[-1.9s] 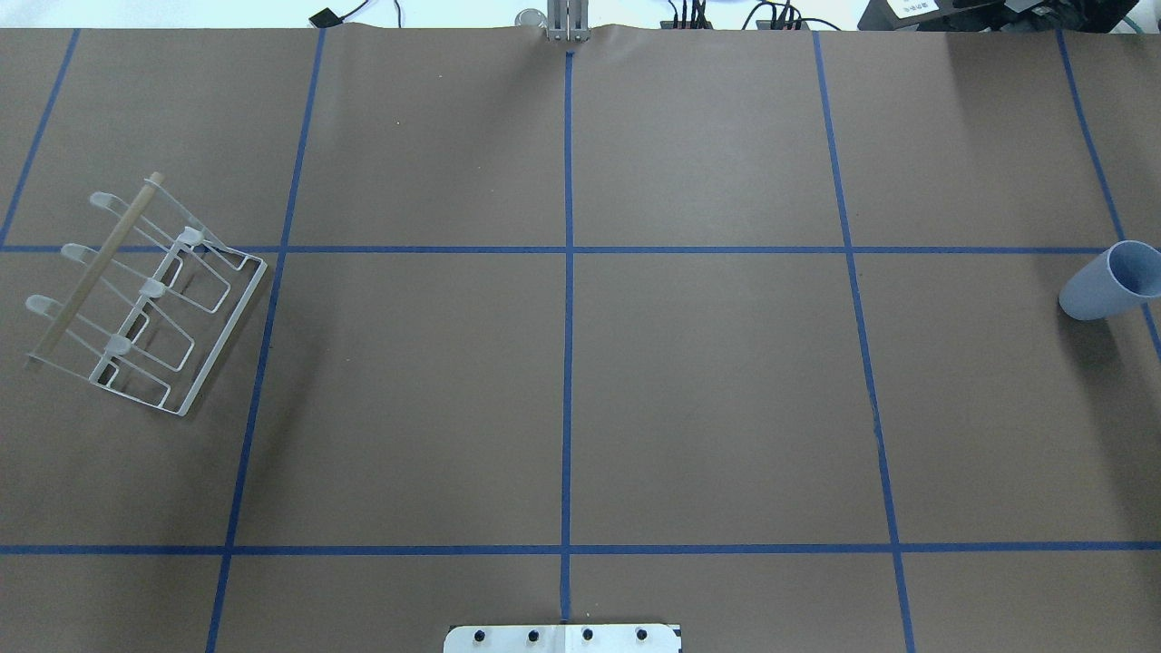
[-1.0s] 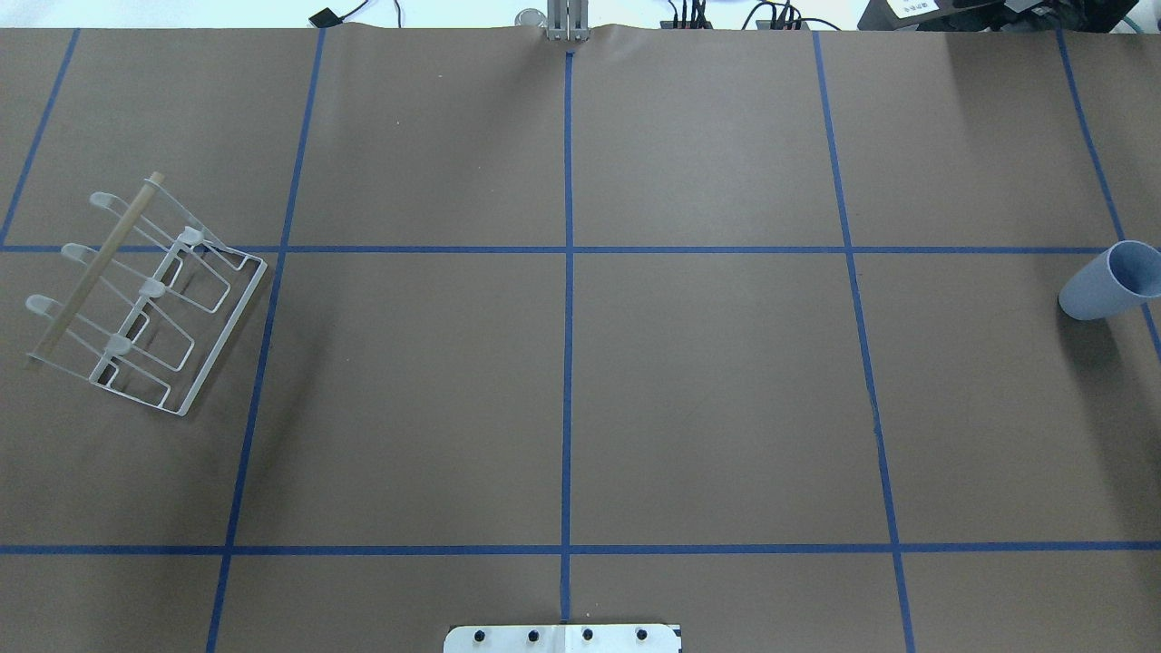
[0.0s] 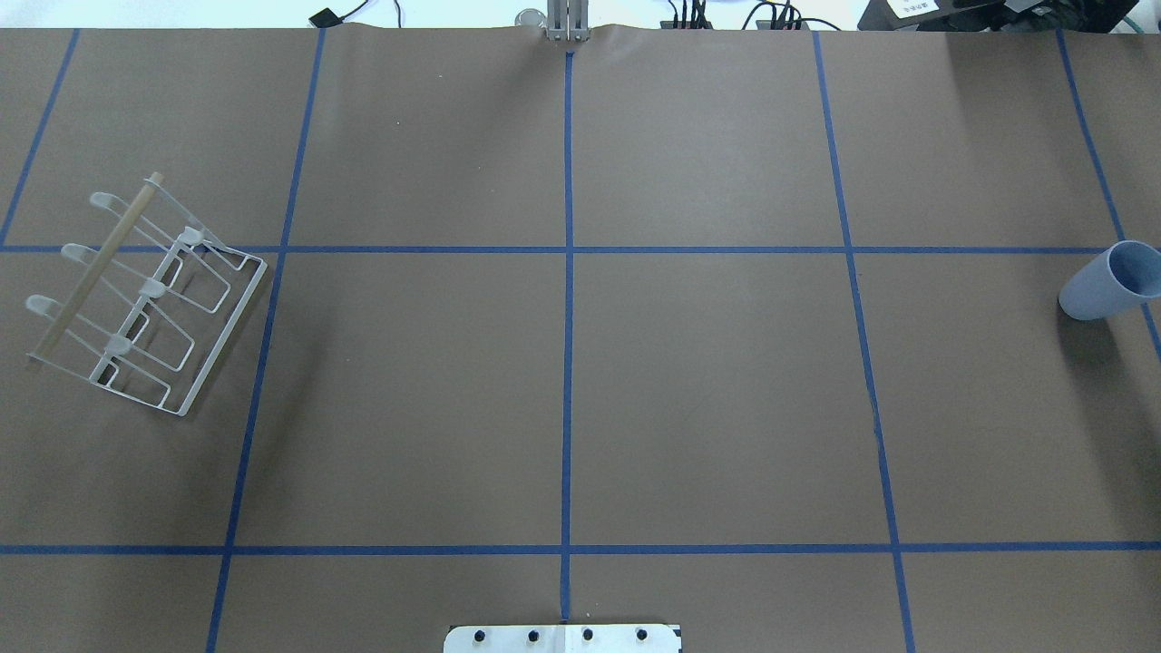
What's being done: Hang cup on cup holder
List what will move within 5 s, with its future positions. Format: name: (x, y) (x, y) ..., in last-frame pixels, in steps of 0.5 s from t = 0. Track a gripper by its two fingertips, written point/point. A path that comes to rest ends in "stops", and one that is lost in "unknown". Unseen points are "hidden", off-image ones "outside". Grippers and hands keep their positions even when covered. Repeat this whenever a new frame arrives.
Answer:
light blue cup: (1110, 281) (1110, 281) (1110, 281) (1110, 281) (1110, 281) (1109, 281) (1107, 281) (1102, 275) (1080, 217) (1035, 191) (981, 176)
robot's right gripper: outside outside outside outside (1151, 265)/outside (1147, 278)/outside (1153, 292)/outside (1159, 281)/outside (1139, 231)/(1141, 230) (1083, 162)/(1086, 162) (1008, 167)/(1010, 169)

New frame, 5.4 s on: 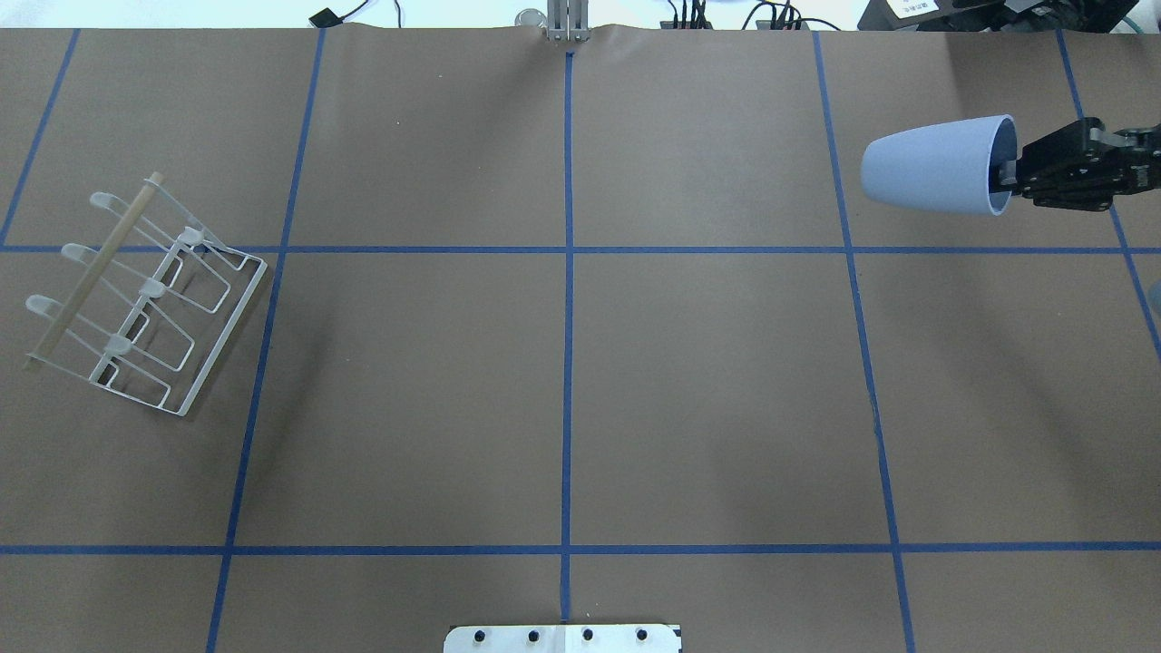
light blue cup: (941, 165) (902, 211) (826, 230) (736, 227) (681, 243) (642, 260) (614, 276) (603, 281) stops
robot's left gripper: outside (15, 123)/(7, 57) (201, 149)/(183, 63) (350, 181)/(327, 82) (465, 240)/(449, 139) (520, 278)/(510, 177) (541, 294)/(535, 192) (552, 313)/(549, 213) stops
robot's right gripper: (983, 184)/(985, 186) (945, 229)/(945, 231) (866, 253)/(866, 256) (769, 257)/(769, 260) (712, 269)/(713, 273) (672, 293)/(673, 297) (641, 309)/(642, 312) (637, 311)/(637, 314) stops

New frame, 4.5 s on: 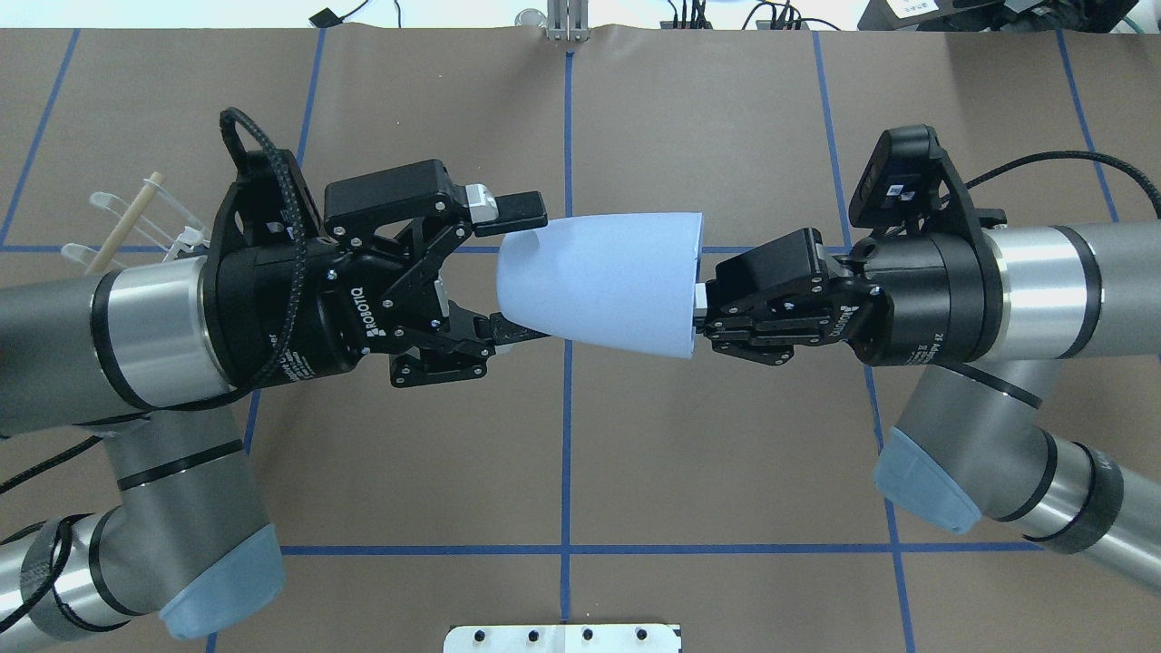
light blue cup: (602, 283) (595, 284) (588, 285) (581, 287) (528, 218) (474, 148) (405, 79) (270, 53) (146, 93) (115, 164) (136, 198)
robot's left gripper: (556, 316)/(547, 212) (555, 316)/(547, 212) (558, 311)/(550, 230) (551, 316)/(543, 233) (508, 226)/(502, 143) (459, 161)/(476, 100) (372, 91)/(407, 47) (227, 28)/outside (89, 72)/(153, 59) (59, 140)/(129, 135) (95, 176)/(165, 178)
robot's right gripper: (637, 312)/(637, 316) (629, 312)/(629, 315) (625, 296)/(629, 330) (666, 264)/(668, 330) (784, 151)/(789, 215) (946, 67)/(976, 85) (1097, 19)/(1156, 10) outside outside outside outside

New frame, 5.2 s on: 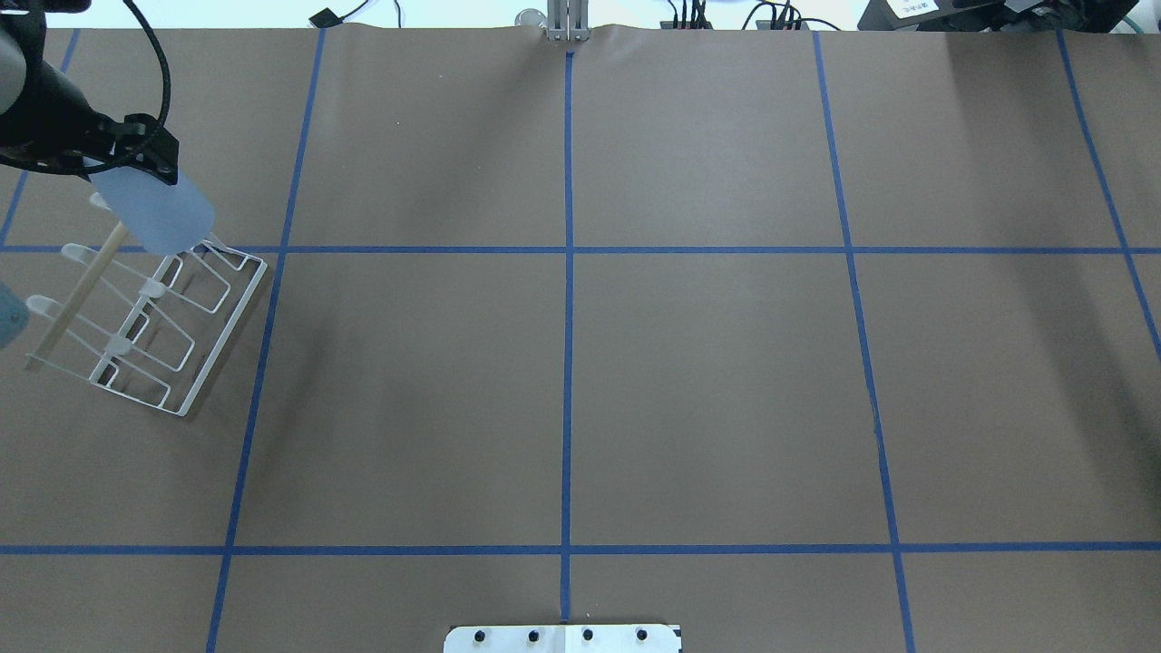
light blue cup: (151, 203) (155, 204) (160, 206) (165, 207) (181, 224) (198, 241) (215, 258) stops
robot's left gripper: (109, 175)/(177, 178) (129, 173)/(194, 177) (132, 173)/(195, 178) (128, 181)/(191, 186) (136, 203)/(198, 208) (150, 217)/(210, 222) (135, 199)/(216, 207) (33, 154)/(120, 168) outside outside outside

